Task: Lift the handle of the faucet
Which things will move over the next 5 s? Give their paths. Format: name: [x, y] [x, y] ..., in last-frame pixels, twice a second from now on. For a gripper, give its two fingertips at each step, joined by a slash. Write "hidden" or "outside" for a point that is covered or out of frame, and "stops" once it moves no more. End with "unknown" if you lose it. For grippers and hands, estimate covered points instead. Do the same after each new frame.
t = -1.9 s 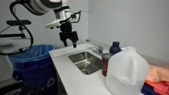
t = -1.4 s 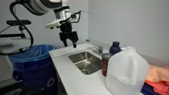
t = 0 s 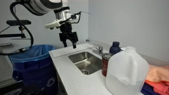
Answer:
gripper: [75, 48]/[66, 47] [75, 48]/[66, 47] [77, 32]/[68, 33] [80, 16]/[71, 18] [82, 24]/[73, 25] [92, 40]/[84, 40] [95, 43]/[88, 42] [95, 43]/[88, 42] [95, 49]/[89, 48] [96, 49]/[89, 47] [96, 49]/[90, 47]

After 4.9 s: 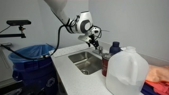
gripper: [96, 49]/[90, 47] [97, 48]/[91, 46] [98, 43]/[92, 41] [98, 42]/[91, 39] [95, 41]/[88, 39] [93, 43]/[86, 40] [94, 44]/[87, 41] [94, 44]/[87, 41] [96, 45]/[89, 43] [98, 46]/[91, 44] [107, 46]/[99, 46]

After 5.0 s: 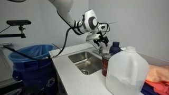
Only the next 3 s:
gripper: [107, 46]/[99, 46] [108, 46]/[100, 46] [104, 42]/[97, 41] [101, 33]/[94, 32] [99, 30]/[91, 29] stops

